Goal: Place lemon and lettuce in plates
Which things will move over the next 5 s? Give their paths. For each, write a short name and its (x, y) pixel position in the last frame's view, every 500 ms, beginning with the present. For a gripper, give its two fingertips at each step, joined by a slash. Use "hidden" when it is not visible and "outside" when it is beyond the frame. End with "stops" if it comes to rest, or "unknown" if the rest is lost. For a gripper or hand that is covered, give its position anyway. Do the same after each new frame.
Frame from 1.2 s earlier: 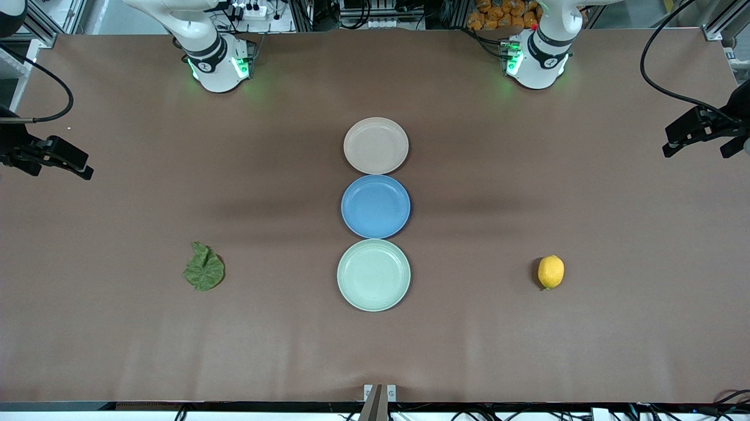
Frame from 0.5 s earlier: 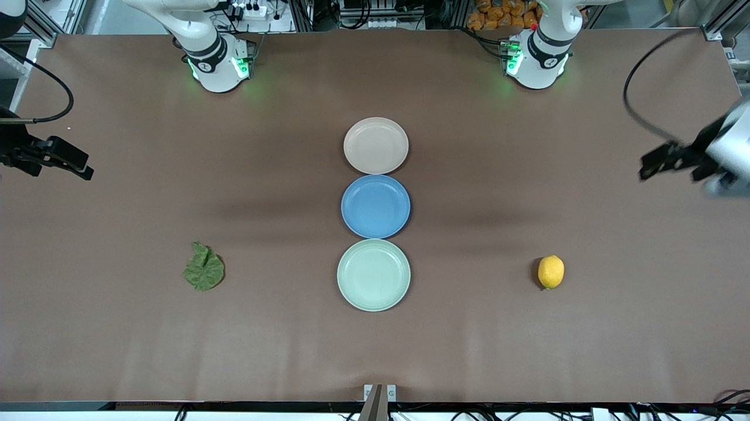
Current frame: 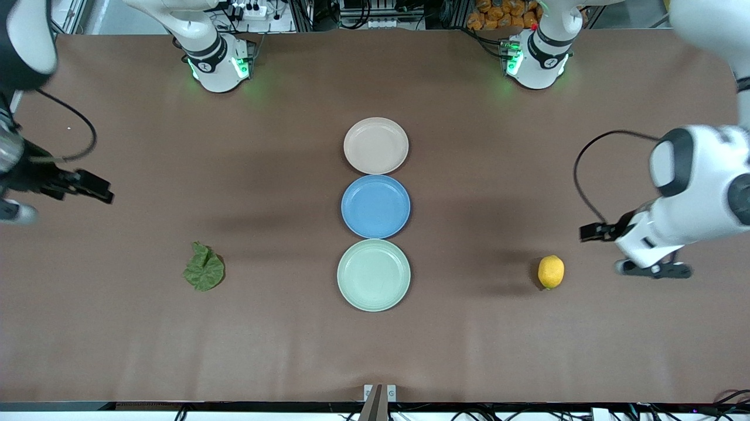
yellow lemon: (551, 272) (551, 272) (551, 272) (550, 272) (541, 253) (532, 234) (524, 218) hidden (394, 136) (378, 135) (376, 143)
green lettuce leaf: (204, 268) (204, 268) (204, 268) (204, 268) (204, 268) (204, 268) (203, 268) (202, 269) (218, 271) (250, 273) (306, 275)
robot's left gripper: (583, 239)/(621, 241) (553, 256)/(587, 259) (542, 266)/(575, 270) (537, 270)/(569, 273) (540, 271)/(561, 274) (540, 256)/(563, 257) (502, 207)/(525, 207) (428, 161)/(450, 156) (386, 136)/(405, 128) (369, 135)/(387, 128) (368, 146)/(385, 138)
robot's right gripper: (67, 196)/(111, 199) (113, 229)/(151, 232) (146, 265)/(179, 268) (167, 275)/(198, 278) (181, 268)/(211, 270) (185, 264)/(214, 267) (189, 265)/(210, 267) (200, 267)/(202, 267) (206, 264)/(208, 264) (243, 268)/(245, 268) (303, 270)/(304, 270)

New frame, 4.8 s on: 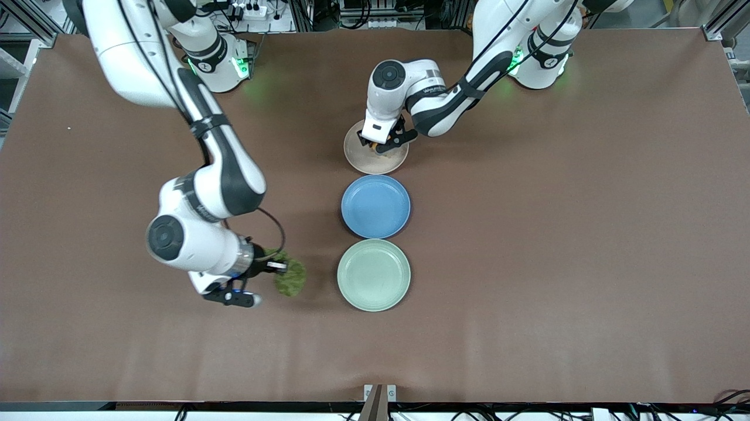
green lettuce leaf: (287, 275) (339, 276) (362, 278) (366, 278) stops
robot's left gripper: (369, 144)/(386, 136) (364, 148)/(386, 138) (379, 152)/(406, 138) (424, 160)/(458, 148) (499, 188)/(542, 183) (539, 198)/(585, 193) (592, 201)/(638, 194) (636, 191)/(684, 184) (632, 186)/(681, 182) stops
robot's right gripper: (281, 269)/(283, 269) (335, 270)/(336, 270) (359, 273)/(360, 273) (369, 273)/(374, 275) (357, 270)/(380, 281) (302, 269)/(333, 277) (222, 254)/(259, 260) (147, 227)/(189, 231) (105, 199)/(151, 201) (90, 181)/(138, 181) (83, 173)/(132, 173)

